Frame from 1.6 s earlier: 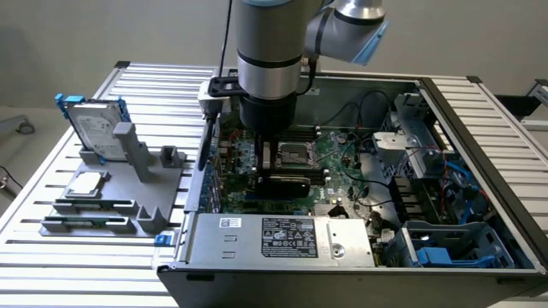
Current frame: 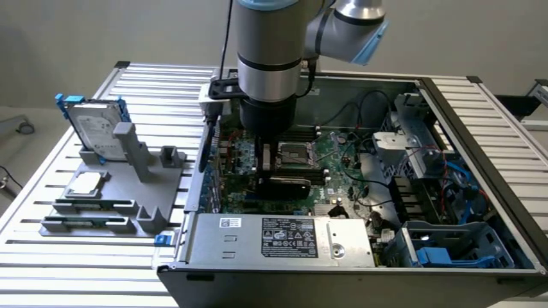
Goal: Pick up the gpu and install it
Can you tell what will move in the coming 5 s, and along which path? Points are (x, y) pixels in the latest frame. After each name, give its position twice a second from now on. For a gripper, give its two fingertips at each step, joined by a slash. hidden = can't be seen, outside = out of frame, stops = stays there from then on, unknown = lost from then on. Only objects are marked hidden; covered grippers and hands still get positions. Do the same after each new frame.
gripper: (265, 175)/(265, 175) (264, 171)/(264, 171) (260, 169)/(260, 170) (253, 168)/(253, 169) (244, 168)/(244, 168) (238, 167)/(238, 168) (234, 166)/(234, 167) (232, 166)/(232, 166) (230, 166)/(230, 167) stops

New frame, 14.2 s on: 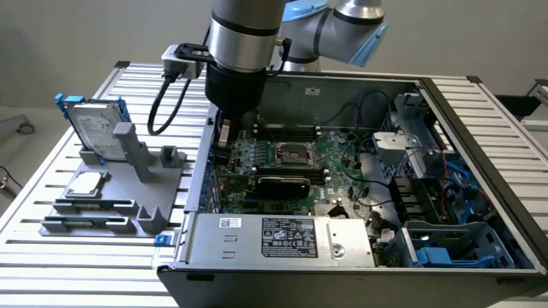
gripper: (222, 162)/(222, 162) (222, 162)/(222, 163) (222, 162)/(222, 163) (223, 159)/(223, 159) (230, 158)/(229, 159) (237, 158)/(237, 159) (244, 159)/(244, 159) (252, 160)/(252, 160) stops

